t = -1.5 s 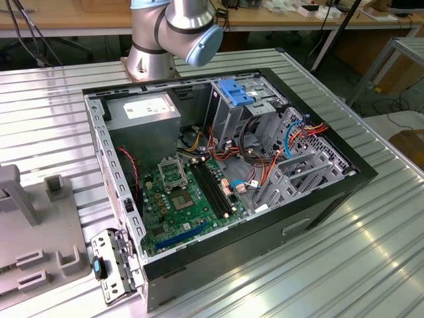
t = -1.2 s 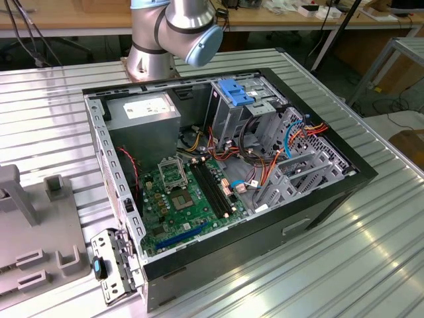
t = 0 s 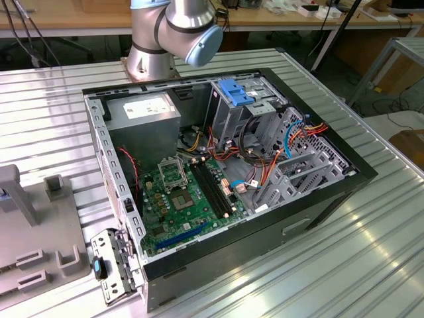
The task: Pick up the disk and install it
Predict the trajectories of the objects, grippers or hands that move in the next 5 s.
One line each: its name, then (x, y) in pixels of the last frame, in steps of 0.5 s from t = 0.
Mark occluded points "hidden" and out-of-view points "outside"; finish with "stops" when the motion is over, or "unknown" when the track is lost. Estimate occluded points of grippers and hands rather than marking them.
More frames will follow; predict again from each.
hard disk in blue caddy: (1, 191) (1, 191) (1, 191) (1, 190) (1, 190) (1, 189) (1, 189) (1, 189) (1, 187) (1, 183) (1, 178)

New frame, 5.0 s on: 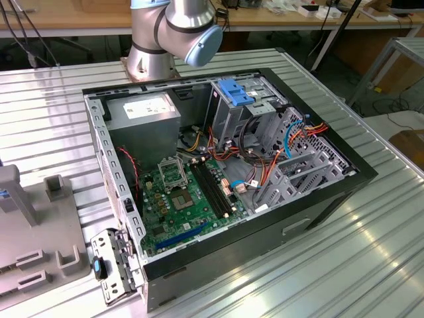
hard disk in blue caddy: (1, 178) (1, 173) (1, 168) (1, 165) (1, 161) (2, 157) (2, 153) (2, 150) (1, 147) (1, 144) (1, 142)

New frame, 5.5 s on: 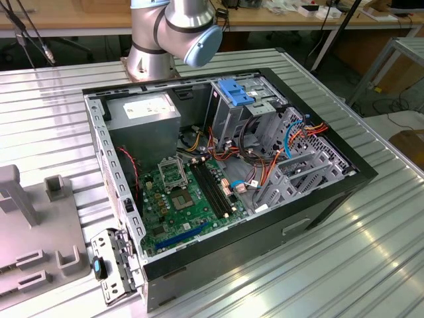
hard disk in blue caddy: hidden hidden hidden hidden hidden hidden hidden hidden (0, 105) (2, 90) (4, 73)

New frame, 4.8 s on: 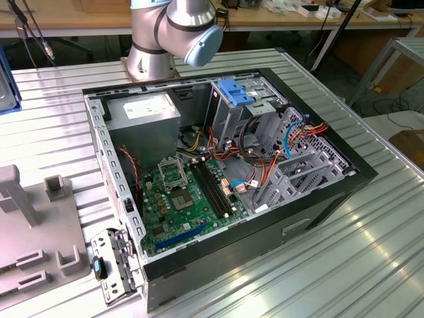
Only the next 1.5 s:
hard disk in blue caddy: (3, 78) (7, 65) (15, 55) (29, 51)

